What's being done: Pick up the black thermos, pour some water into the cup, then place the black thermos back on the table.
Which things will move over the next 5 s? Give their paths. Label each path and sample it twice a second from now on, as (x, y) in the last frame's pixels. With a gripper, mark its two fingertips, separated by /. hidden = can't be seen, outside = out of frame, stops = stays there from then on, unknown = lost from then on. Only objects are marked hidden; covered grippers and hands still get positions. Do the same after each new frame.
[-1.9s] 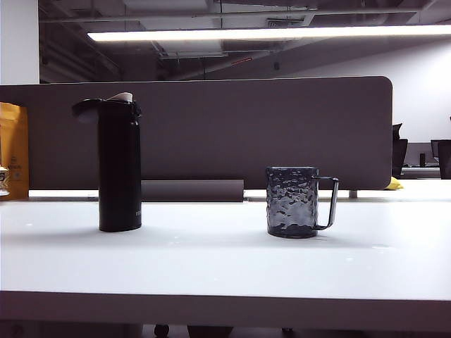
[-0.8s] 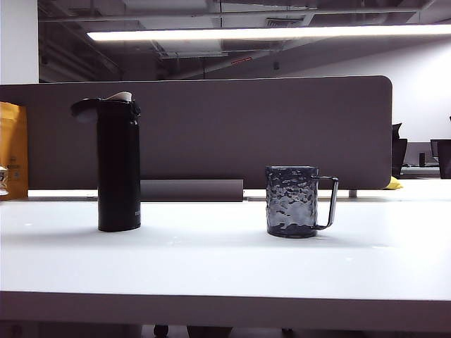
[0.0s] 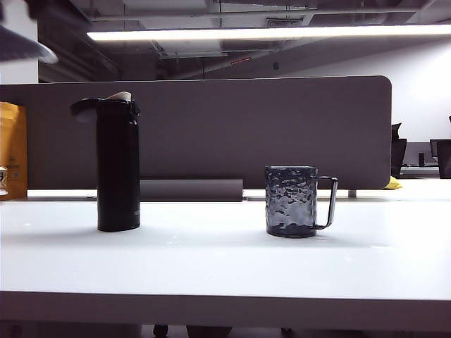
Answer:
black thermos: (118, 162) (118, 162) (118, 162) (118, 162) (118, 162) (118, 162) (173, 144) (209, 137) (234, 132) (247, 126) (245, 120)
robot's left gripper: (53, 56)/(96, 33) (64, 138)/(112, 134) (77, 159)/(123, 157) (97, 162)/(140, 161) (102, 170)/(144, 169) (107, 170)/(137, 170) (160, 152)/(186, 157) (215, 149)/(221, 178) (236, 113)/(235, 145) (241, 108)/(232, 140) (242, 107)/(231, 139)
robot's right gripper: outside outside/(305, 14) (260, 5)/(298, 39) (260, 6)/(298, 37) (260, 7)/(298, 37) (260, 15)/(298, 45) (328, 64)/(329, 64) (343, 92)/(344, 92) (342, 99)/(342, 99) (339, 103)/(340, 103) (341, 114)/(341, 114)

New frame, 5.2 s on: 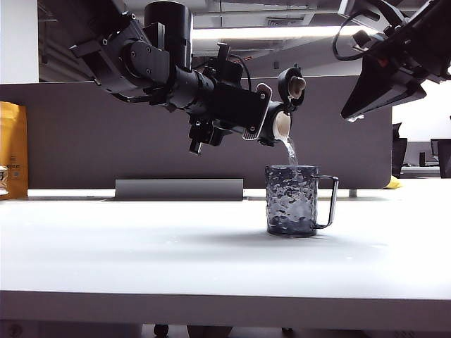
black thermos: (245, 115) (241, 116) (241, 113) (243, 109) (242, 108) (228, 108) (204, 113) (174, 130) (158, 148) (164, 160) (171, 162)
robot's left gripper: (242, 95)/(232, 127) (240, 96)/(229, 127) (242, 93)/(230, 125) (244, 86)/(233, 118) (239, 86)/(231, 118) (231, 97)/(231, 129) (199, 101)/(225, 113) (160, 151)/(191, 150) (148, 168)/(179, 169) (157, 171)/(188, 168) (153, 183)/(196, 184)
robot's right gripper: (340, 116)/(341, 116) (335, 114)/(336, 114) (335, 114)/(335, 114) (335, 114)/(335, 114) (335, 115)/(336, 115) (336, 92)/(337, 92) (334, 62)/(335, 63) (279, 44)/(279, 45) (265, 48)/(265, 48) (265, 61)/(265, 62) (265, 61)/(266, 61)

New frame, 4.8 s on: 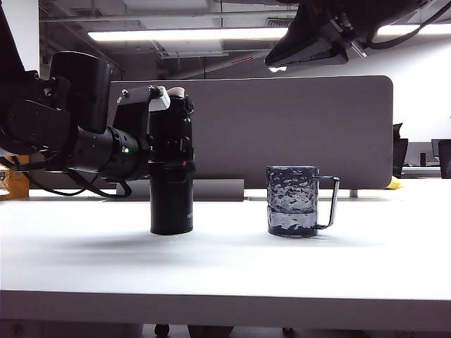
robot's left gripper: (157, 173)/(193, 173) (134, 158)/(179, 156) (134, 61)/(135, 60) (93, 21)/(94, 20) (79, 81)/(81, 80) (69, 173)/(70, 172) (60, 206)/(61, 206) (55, 218)/(56, 217) (36, 150)/(37, 150) outside outside
robot's right gripper: (265, 61)/(265, 62) (304, 54)/(304, 54) outside outside outside outside outside outside outside outside outside

